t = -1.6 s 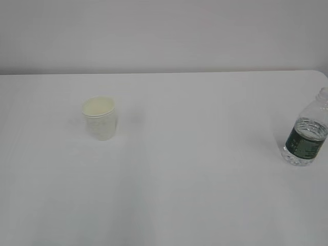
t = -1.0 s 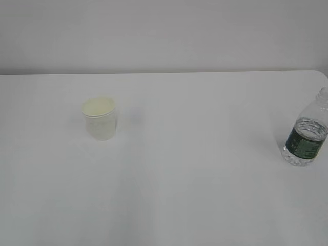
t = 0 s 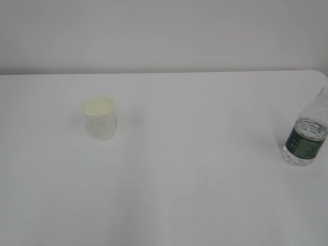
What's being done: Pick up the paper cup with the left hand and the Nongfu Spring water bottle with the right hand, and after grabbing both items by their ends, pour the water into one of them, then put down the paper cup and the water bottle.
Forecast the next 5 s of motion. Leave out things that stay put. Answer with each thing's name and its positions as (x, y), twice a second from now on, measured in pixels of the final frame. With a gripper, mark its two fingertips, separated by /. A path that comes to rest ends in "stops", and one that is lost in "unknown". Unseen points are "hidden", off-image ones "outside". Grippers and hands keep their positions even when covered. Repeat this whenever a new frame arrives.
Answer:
robot's left gripper: outside outside outside outside outside outside outside outside outside/(3, 70) (7, 84)/(27, 83) (20, 101)/(38, 101)

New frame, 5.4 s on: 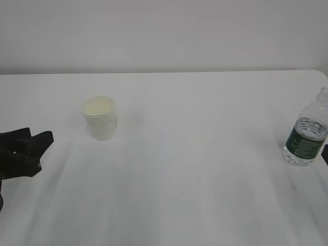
clear water bottle with green label: (309, 131) (309, 131) (309, 131) (308, 130) (305, 129) (305, 128) (306, 128) (305, 125) (303, 122) (303, 112) (303, 101)
robot's left gripper: (34, 132)/(51, 134) (40, 137)/(57, 141) (40, 137)/(57, 141) (40, 137)/(57, 141) (40, 137)/(57, 141) (40, 137)/(57, 141) (40, 137)/(57, 141) (40, 137)/(57, 141) (40, 137)/(57, 141) (40, 137)/(57, 141) (40, 137)/(65, 144)
robot's right gripper: (324, 151)/outside (305, 180)/outside (301, 167)/outside (288, 145)/(318, 148) (281, 140)/(310, 143) (279, 135)/(307, 138) (281, 134)/(305, 137) (280, 134)/(300, 136) (274, 132)/(294, 131) (275, 125)/(295, 122) (275, 108)/(296, 103)

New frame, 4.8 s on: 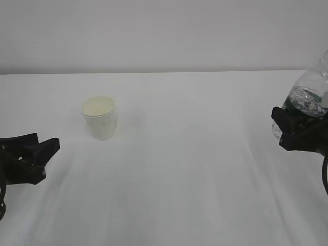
white paper cup: (100, 118) (100, 118) (100, 118) (100, 118) (100, 118) (100, 116) (99, 115) (99, 115) (101, 115) (116, 121) (133, 128)
robot's left gripper: (41, 137)/(58, 141) (46, 137)/(73, 144) (71, 137)/(95, 145) (84, 130)/(106, 137) (93, 120)/(113, 127) (96, 114)/(116, 122) (99, 112)/(118, 119) (102, 113)/(118, 119) (105, 113)/(118, 119) (114, 119)/(126, 126) (129, 122)/(138, 131)

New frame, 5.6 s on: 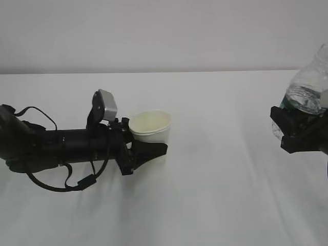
white paper cup: (151, 135) (177, 150) (196, 151) (210, 162) (217, 167) (224, 170) (230, 169) (233, 163) stops
clear water bottle with green label: (303, 100) (303, 102) (304, 102) (304, 104) (303, 105) (302, 108) (299, 112) (301, 112) (306, 107) (309, 107) (313, 109)
robot's left gripper: (159, 134)/(166, 147) (188, 151)/(195, 168) (207, 147)/(215, 164) (220, 162)/(227, 183) (227, 164)/(233, 186) (236, 173)/(242, 197) (241, 164)/(247, 188) stops
robot's right gripper: (273, 111)/(293, 104) (273, 114)/(293, 107) (275, 114)/(295, 107) (275, 119)/(296, 111) (275, 121)/(295, 111) (276, 123)/(295, 109) (277, 125)/(294, 107) (278, 126)/(293, 106) (284, 118)/(302, 98) (290, 121)/(307, 100) (296, 123)/(314, 102)

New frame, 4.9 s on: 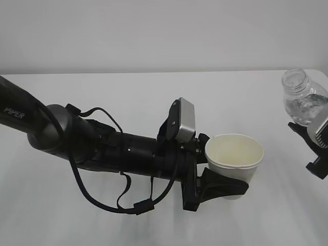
white paper cup: (234, 165) (239, 171) (243, 174) (244, 175) (244, 175) (244, 175) (244, 173) (244, 172) (244, 172) (244, 171) (243, 169)
clear water bottle with green label: (310, 110) (315, 113) (315, 117) (314, 118) (313, 118) (311, 119) (310, 119) (309, 118) (308, 118) (307, 115) (303, 115)
robot's left gripper: (243, 164)/(249, 188) (246, 168)/(252, 193) (250, 173)/(257, 197) (252, 174)/(259, 199) (252, 174)/(260, 199) (252, 174)/(260, 199) (252, 172)/(260, 196) (252, 171)/(260, 195) (252, 171)/(260, 195) (250, 171)/(259, 195) (250, 169)/(258, 193)
robot's right gripper: (293, 123)/(310, 102) (301, 128)/(318, 107) (303, 129)/(317, 107) (304, 130)/(316, 106) (304, 128)/(316, 104) (305, 127)/(314, 102) (305, 124)/(313, 99) (303, 120)/(311, 95) (303, 118)/(310, 93) (303, 114)/(310, 89) (296, 117)/(302, 93)

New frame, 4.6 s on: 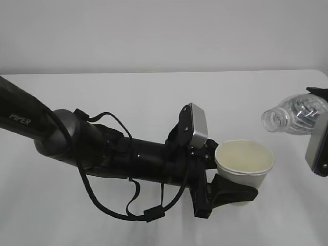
clear water bottle with green label: (307, 114) (302, 115) (301, 113) (300, 111) (300, 107) (300, 100) stops
robot's right gripper: (301, 115)/(308, 90) (295, 115)/(302, 90) (296, 111)/(301, 86) (296, 107)/(301, 83) (296, 105)/(301, 81) (296, 98)/(301, 73) (296, 94)/(301, 69) stops

